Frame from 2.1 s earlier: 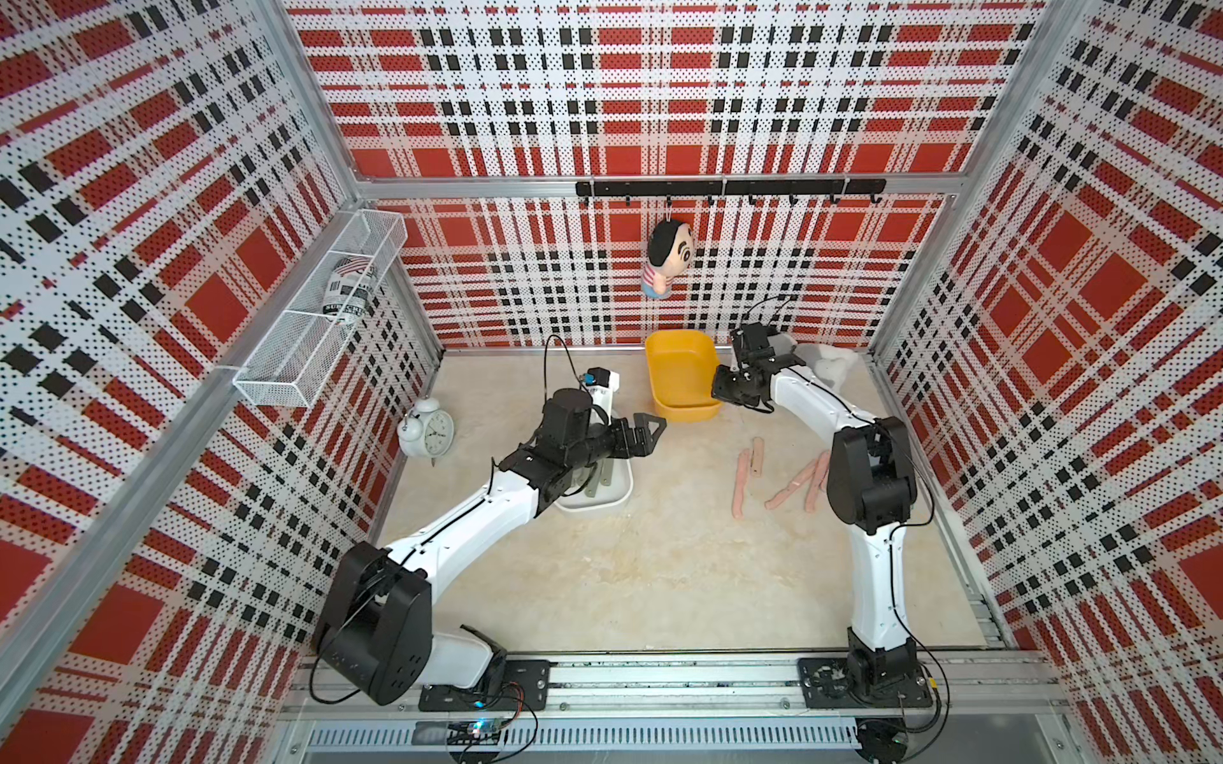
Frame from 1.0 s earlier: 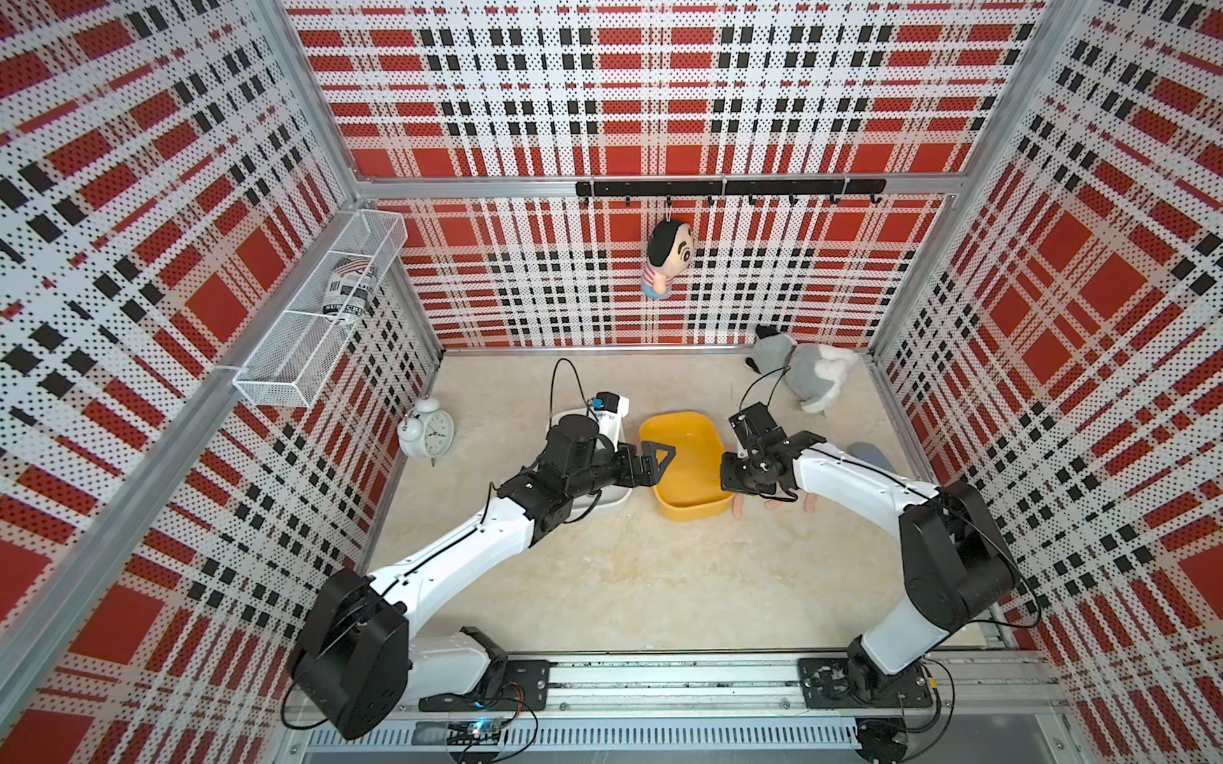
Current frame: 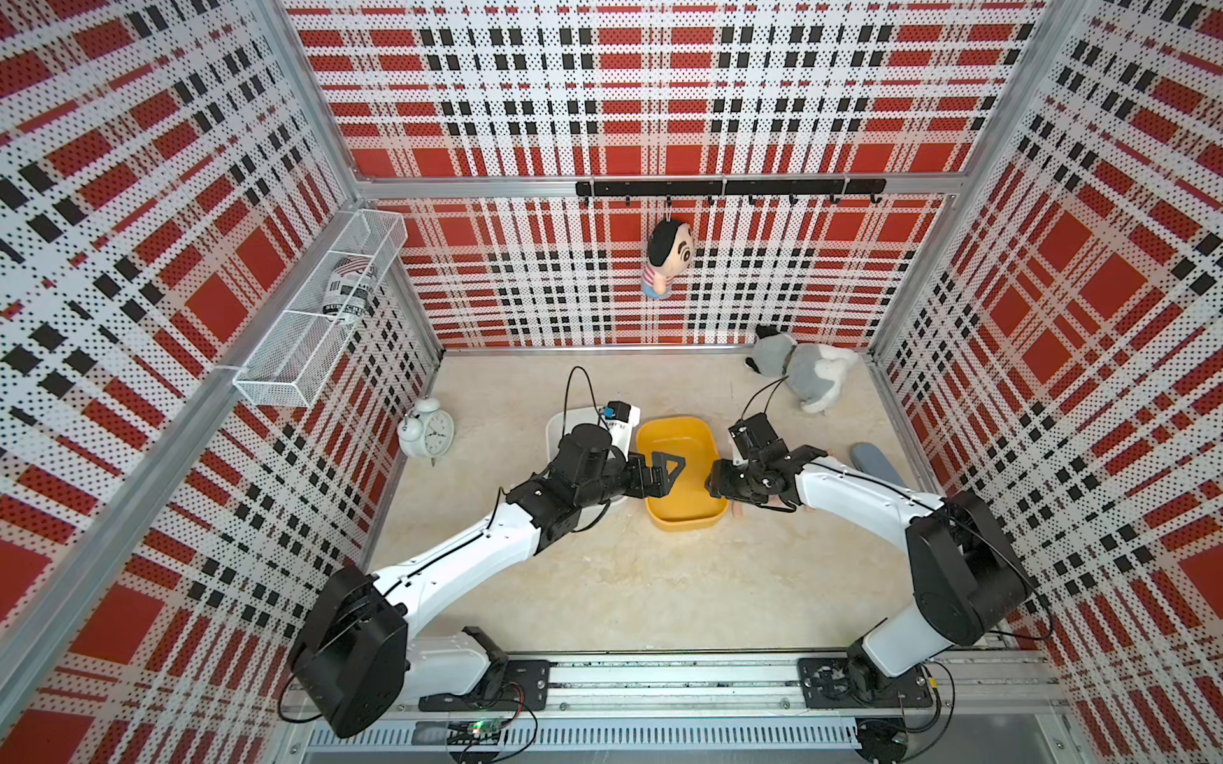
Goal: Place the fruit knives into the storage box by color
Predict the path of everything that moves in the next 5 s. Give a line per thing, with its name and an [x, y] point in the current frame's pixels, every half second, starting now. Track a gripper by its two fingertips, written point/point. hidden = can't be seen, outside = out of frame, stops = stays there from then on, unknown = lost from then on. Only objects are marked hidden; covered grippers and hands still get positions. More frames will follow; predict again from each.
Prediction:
robot's left gripper: [645, 459]/[684, 463] [639, 476]/[678, 480] [639, 475]/[678, 479] [661, 472]/[699, 480] [673, 477]/[711, 486] [663, 484]/[704, 494] [663, 483]/[704, 493] [662, 483]/[703, 493] [662, 483]/[703, 493] [660, 483]/[701, 492] [653, 477]/[693, 485]
robot's right gripper: [705, 486]/[728, 490] [691, 488]/[713, 493] [708, 457]/[735, 463] [739, 446]/[767, 451] [729, 477]/[757, 479] [726, 490]/[752, 491] [730, 496]/[750, 496] [734, 498]/[747, 497] [737, 503]/[753, 502] stops

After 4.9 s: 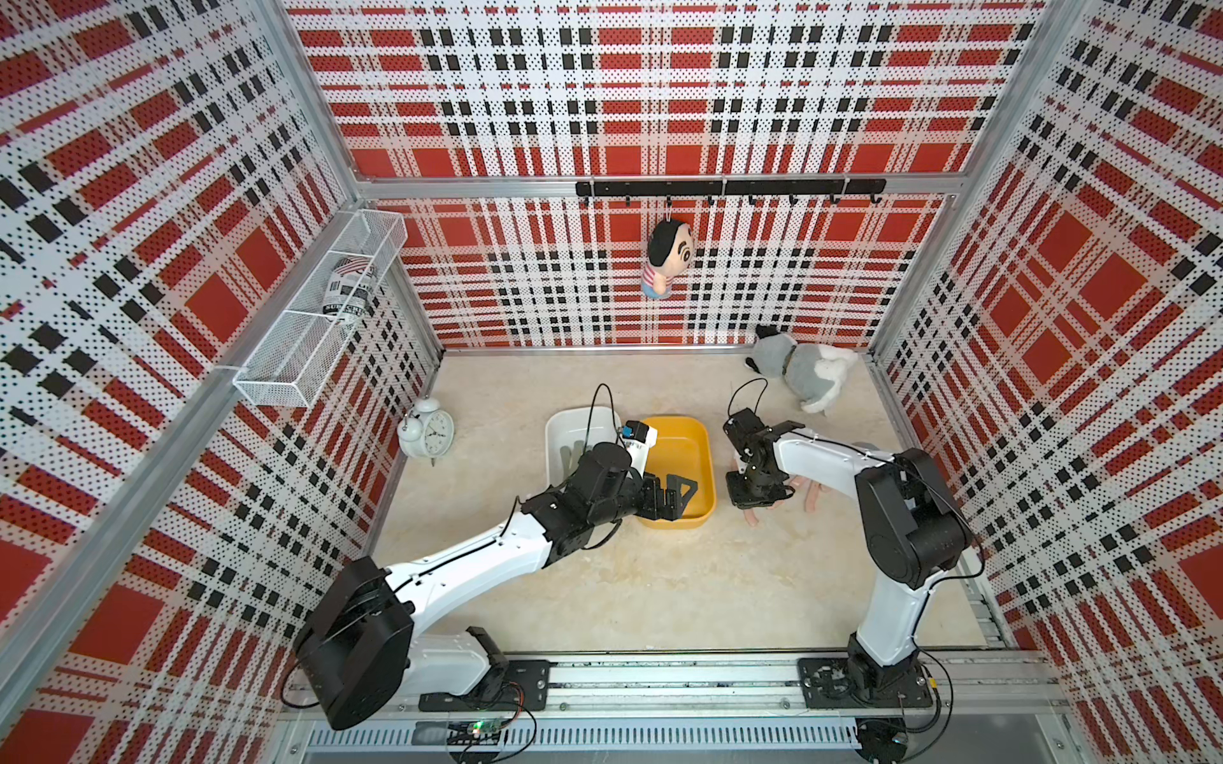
long pink fruit knife: [741, 481] [740, 476] [732, 458] [719, 435] [675, 447] [657, 464] [650, 474] stops
robot's left gripper: [655, 478]/[696, 486] [648, 476]/[689, 483] [645, 475]/[685, 481] [625, 478]/[665, 482] [618, 483]/[658, 487] [616, 489]/[656, 492] [615, 489]/[656, 492] [615, 488]/[655, 492] [614, 489]/[654, 492] [618, 479]/[658, 482] [635, 466]/[675, 470]
robot's right gripper: [743, 505]/[751, 504] [743, 495]/[751, 494] [735, 478]/[744, 477] [714, 453]/[723, 452] [673, 463]/[681, 462] [650, 478]/[658, 478] [646, 486]/[654, 486] [644, 484]/[659, 485] [646, 466]/[671, 468] [646, 456]/[673, 457] [657, 434]/[685, 435]

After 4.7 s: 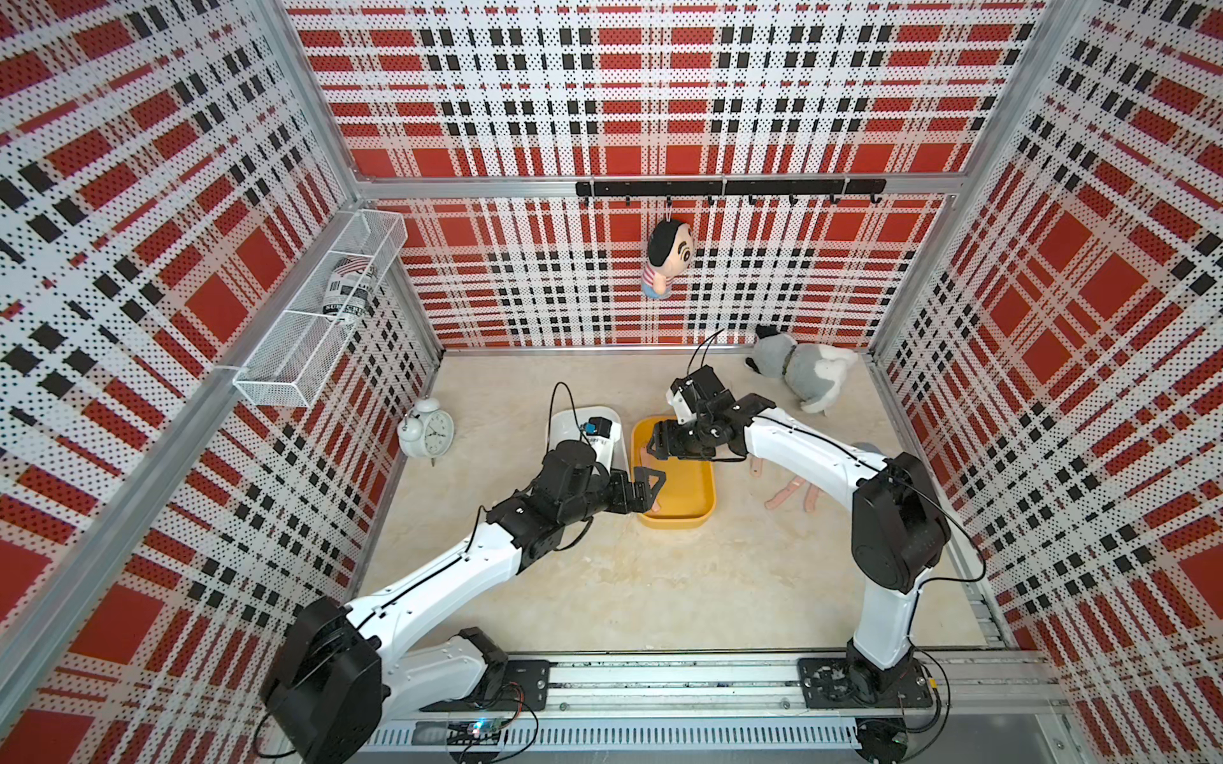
robot's left gripper: [624, 475]/[665, 478] [644, 457]/[685, 461] [676, 446]/[716, 452] [688, 450]/[727, 458] [684, 458]/[723, 465] [677, 464]/[716, 470] [672, 463]/[711, 469] stops
robot's right gripper: [649, 449]/[676, 450] [676, 417]/[704, 419] [740, 404]/[770, 408] [756, 426]/[783, 428] [749, 438]/[773, 439] [747, 444]/[768, 446] stops

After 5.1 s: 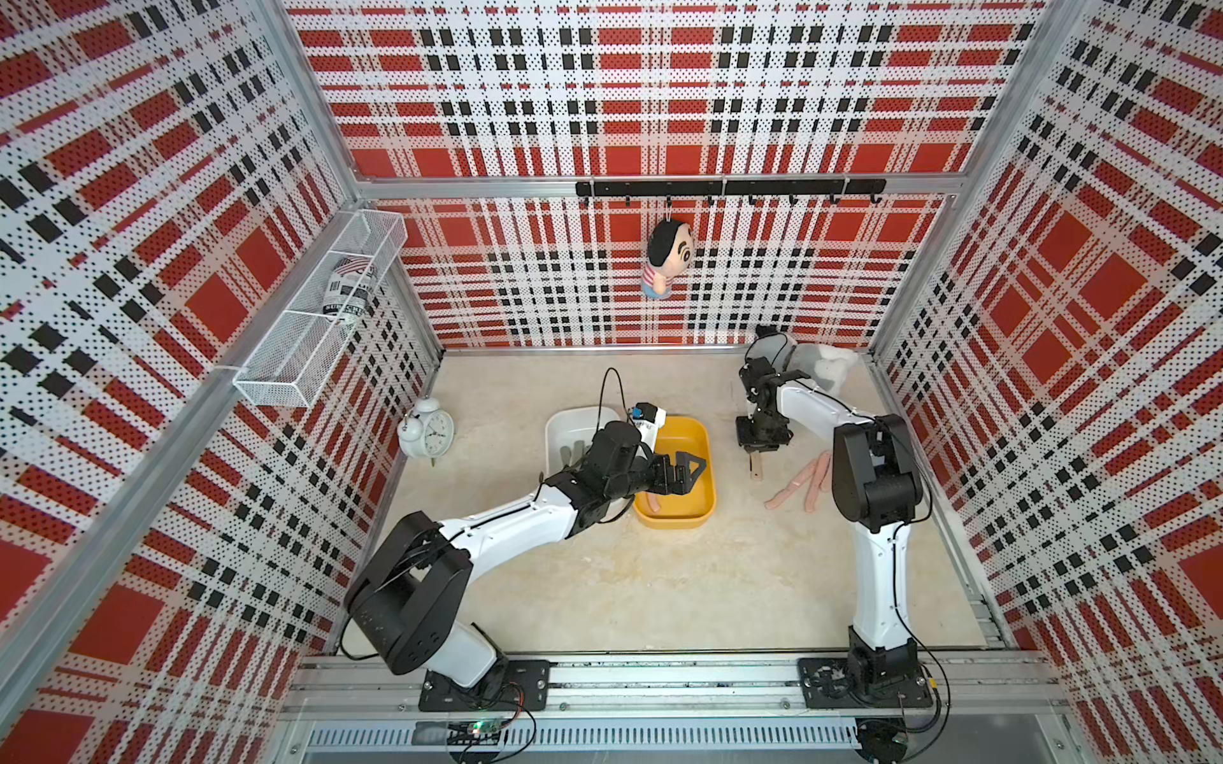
short pink folded fruit knife: [755, 458] [745, 446] [718, 441] [691, 441] [673, 459] [667, 467] [662, 472] [661, 472] [661, 472] [661, 472] hidden
robot's left gripper: [666, 460]/[704, 464] [658, 456]/[697, 460] [641, 451]/[681, 454] [622, 468]/[662, 471] [613, 486]/[654, 488] [614, 487]/[654, 489] [613, 490]/[653, 491] [613, 490]/[653, 491] [613, 489]/[653, 491] [626, 467]/[667, 469] [660, 461]/[701, 466]
robot's right gripper: [749, 450]/[758, 450] [742, 434]/[752, 433] [715, 412]/[725, 411] [680, 420]/[690, 419] [660, 446]/[669, 445] [654, 457]/[663, 456] [654, 457]/[663, 457] [649, 456]/[669, 455] [648, 456]/[670, 454] [668, 430]/[694, 430] [733, 440]/[760, 444]

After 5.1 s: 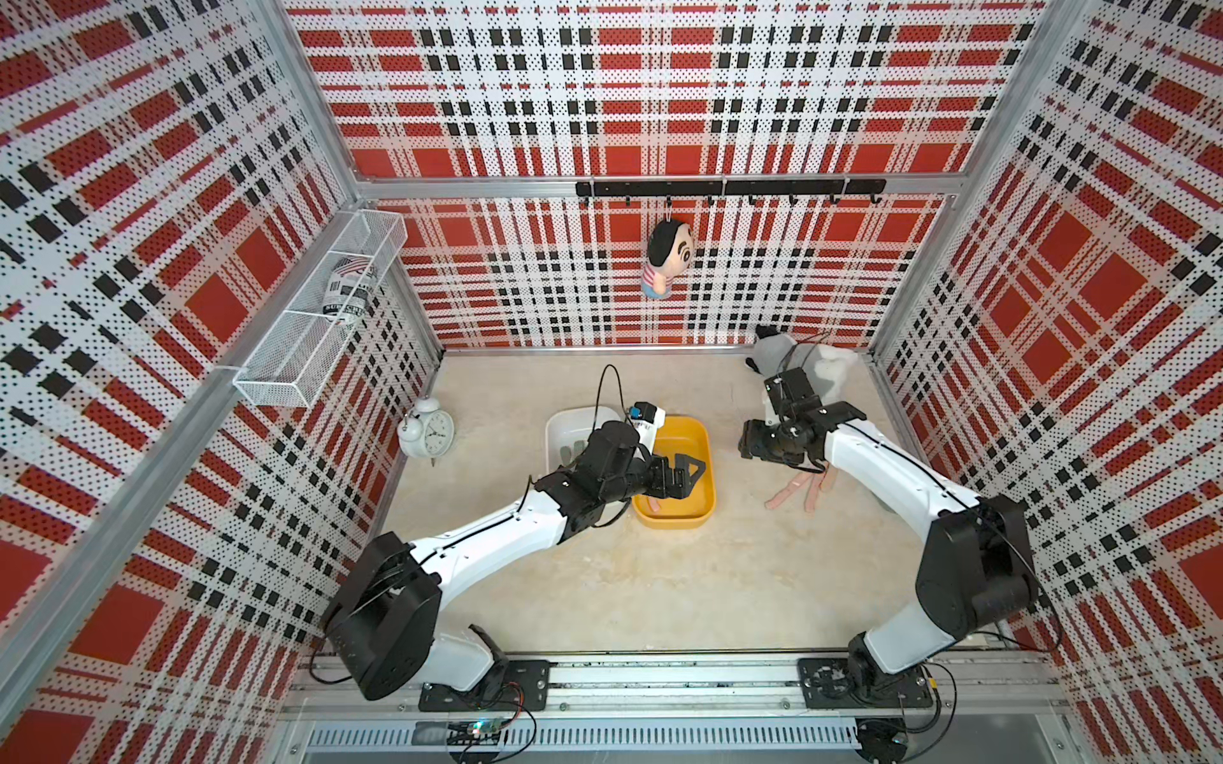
long pink fruit knife: [793, 483] [793, 483] [793, 483] [793, 483] [789, 483] [780, 483] [770, 481] [766, 481] stops
robot's right gripper: [741, 445]/[768, 450] [776, 487]/[805, 495] [779, 489]/[806, 498] [772, 493]/[797, 501] [772, 489]/[788, 494] [758, 495]/[771, 496] stops

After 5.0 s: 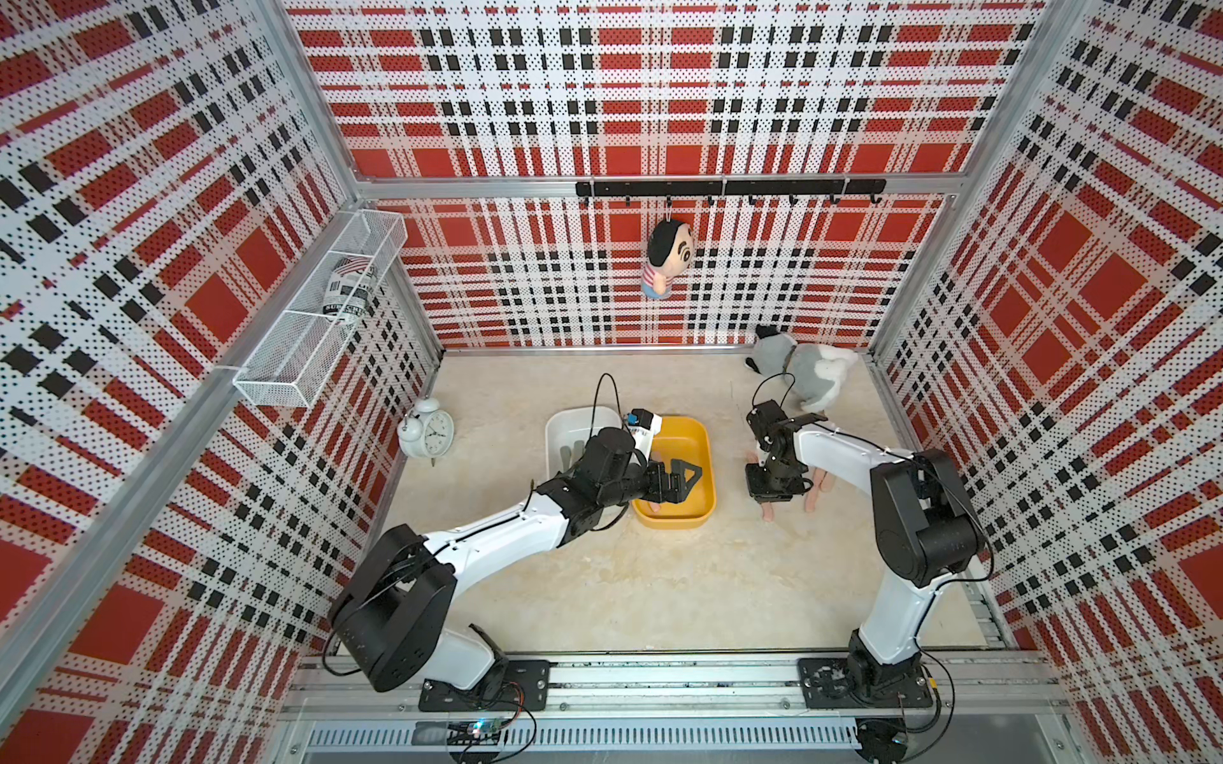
long pink fruit knife: [759, 483] [757, 476] [750, 463] [735, 445] [699, 438] [676, 450] [671, 459] [669, 466] stops
robot's left gripper: [662, 467]/[700, 472] [665, 485]/[705, 493] [664, 488]/[704, 496] [651, 482]/[692, 487] [633, 476]/[674, 479] [622, 480]/[662, 481] [621, 481]/[662, 483] [621, 482]/[662, 483] [621, 482]/[662, 483] [622, 474]/[662, 476] [639, 455]/[679, 459]
robot's right gripper: [760, 500]/[768, 500] [757, 494]/[766, 494] [752, 477]/[760, 477] [736, 460]/[744, 460] [697, 449]/[706, 448] [671, 464]/[679, 464] [670, 473]/[678, 473] [669, 478]/[679, 477] [661, 476]/[683, 475] [659, 454]/[685, 453] [698, 427]/[727, 428]

